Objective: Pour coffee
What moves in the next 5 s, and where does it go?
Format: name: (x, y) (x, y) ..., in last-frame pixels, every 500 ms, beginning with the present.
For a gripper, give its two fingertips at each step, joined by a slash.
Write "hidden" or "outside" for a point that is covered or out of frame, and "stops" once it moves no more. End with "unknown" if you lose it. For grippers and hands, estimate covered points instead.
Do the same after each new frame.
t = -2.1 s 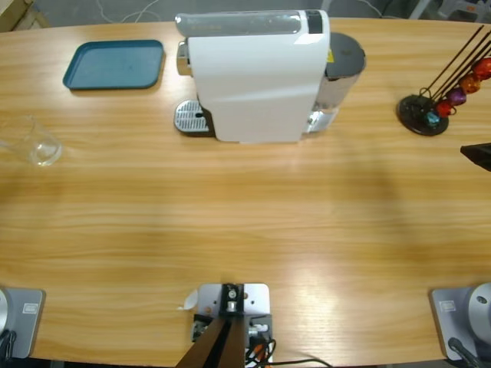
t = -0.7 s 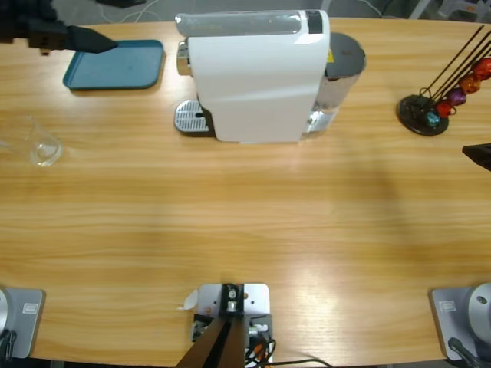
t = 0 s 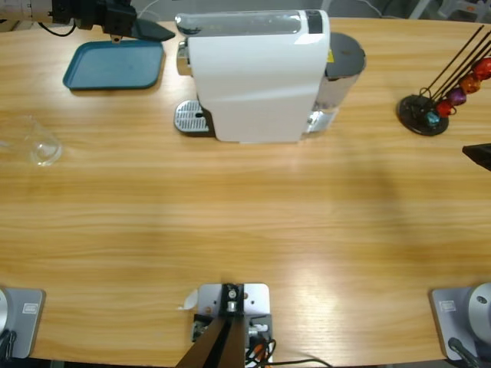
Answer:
silver coffee machine lever: (238, 24) (239, 23) (242, 14) (296, 6) stops
robot's left gripper: (161, 8)/outside outside outside outside outside/(23, 103) outside/(23, 161) outside/(25, 164) (1, 117)/(27, 166) (2, 120)/(28, 168) (0, 123)/(26, 172) outside/(24, 175)
robot's right gripper: (485, 150)/outside (485, 150)/outside (485, 150)/outside outside outside (472, 82)/outside (471, 77)/outside (480, 74)/outside (481, 76)/(488, 77) (488, 75)/(488, 75) outside

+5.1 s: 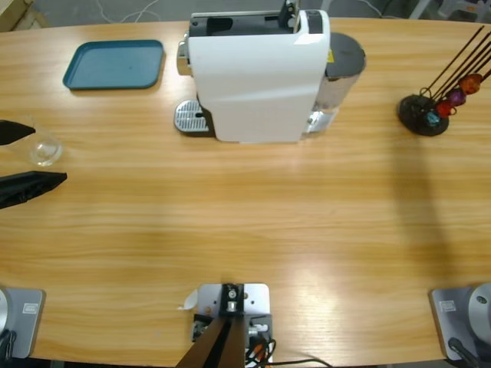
red coffee capsule: hidden hidden (236, 2) hidden hidden (211, 14) (213, 16) hidden hidden hidden hidden
robot's left gripper: outside/(24, 176) outside/(23, 180) outside/(18, 194) outside/(7, 198) outside/(6, 199) outside/(7, 200) outside/(7, 200) outside/(4, 200) outside outside outside
robot's right gripper: outside outside (314, 3)/(314, 3) outside outside (226, 17)/(226, 17) (220, 47)/outside (198, 6)/(198, 6) (338, 22)/(338, 22) outside outside

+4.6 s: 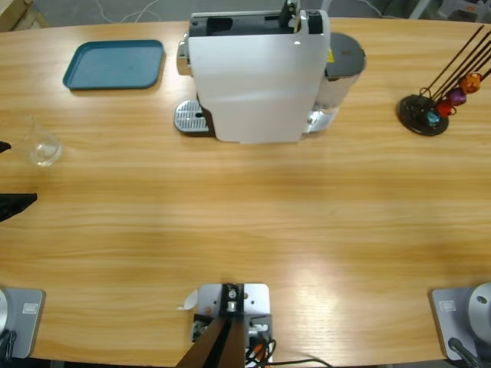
silver coffee machine lever: (296, 6) (289, 6) (279, 5) (259, 9) (240, 17) (239, 21) stops
robot's left gripper: outside outside outside outside outside outside outside outside outside outside outside/(1, 133)
robot's right gripper: outside outside outside outside (191, 10)/(191, 10) (192, 14)/(192, 14) (198, 25)/(198, 25) (210, 34)/(210, 34) (163, 21)/(225, 3) (323, 75)/(373, 33) (382, 163)/(417, 112)

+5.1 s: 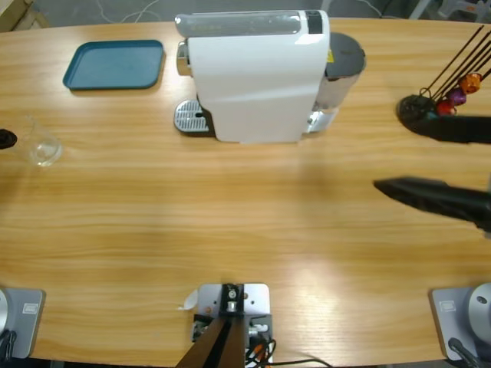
clear glass cup: (30, 141) (35, 148) (35, 148) (35, 148) (35, 148) (35, 148) (44, 142) (53, 137) (61, 131) (114, 126) (155, 114)
robot's left gripper: outside/(5, 137) outside/(27, 131) outside/(9, 110) outside/(41, 129) outside/(33, 127) outside/(45, 132) (33, 148)/(39, 145) (27, 149)/(34, 147) (51, 128)/(59, 128) (124, 123)/(129, 126) (146, 99)/(151, 103)
robot's right gripper: (398, 182)/(430, 129) (412, 194)/(441, 139) (397, 184)/(429, 131) (390, 192)/(421, 141) (383, 192)/(415, 143) (375, 190)/(408, 142) (374, 194)/(406, 146) (371, 191)/(404, 144) (370, 192)/(403, 146) (372, 194)/(405, 148) (432, 196)/(465, 143)

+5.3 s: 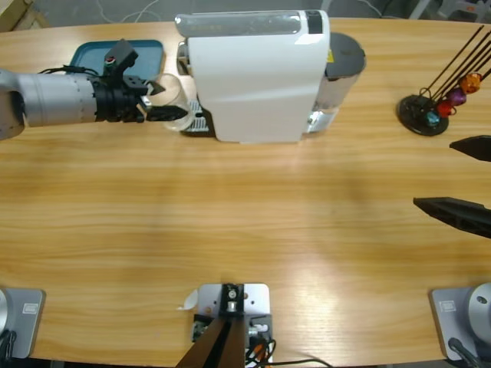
clear glass cup: (170, 102) (181, 96) (183, 102) stops
robot's left gripper: (163, 93)/(166, 97) (179, 87)/(183, 91) (171, 79)/(195, 109) (164, 74)/(188, 105) (66, 75)/(101, 104) (24, 117)/(56, 145) (32, 126)/(61, 160) stops
robot's right gripper: (438, 201)/(471, 146) (438, 197)/(473, 144) (438, 197)/(473, 144) (438, 196)/(473, 143) (460, 76)/(475, 64) outside outside outside (318, 0)/(318, 0) (319, 11)/(319, 11) (319, 15)/(319, 15)

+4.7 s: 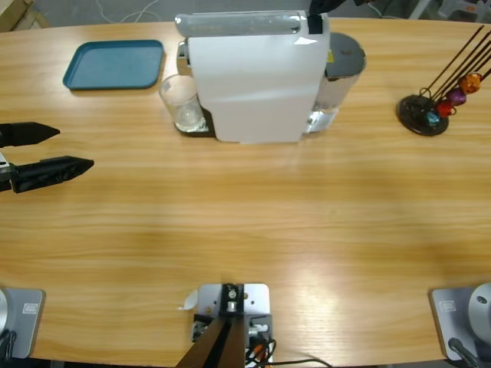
robot's left gripper: (33, 128)/(62, 161) (34, 130)/(63, 164) (34, 130)/(63, 164) (34, 130)/(63, 164) (34, 130)/(63, 164) (37, 128)/(67, 164) (44, 123)/(75, 164) (44, 125)/(76, 165) (45, 128)/(77, 168) stops
robot's right gripper: (319, 13)/(319, 13) (299, 17)/(349, 0) outside outside (338, 23)/(392, 1) (363, 95)/(406, 66) (366, 118)/(406, 85) (371, 127)/(409, 90) (376, 133)/(415, 92) (375, 138)/(415, 97) (375, 138)/(415, 97)

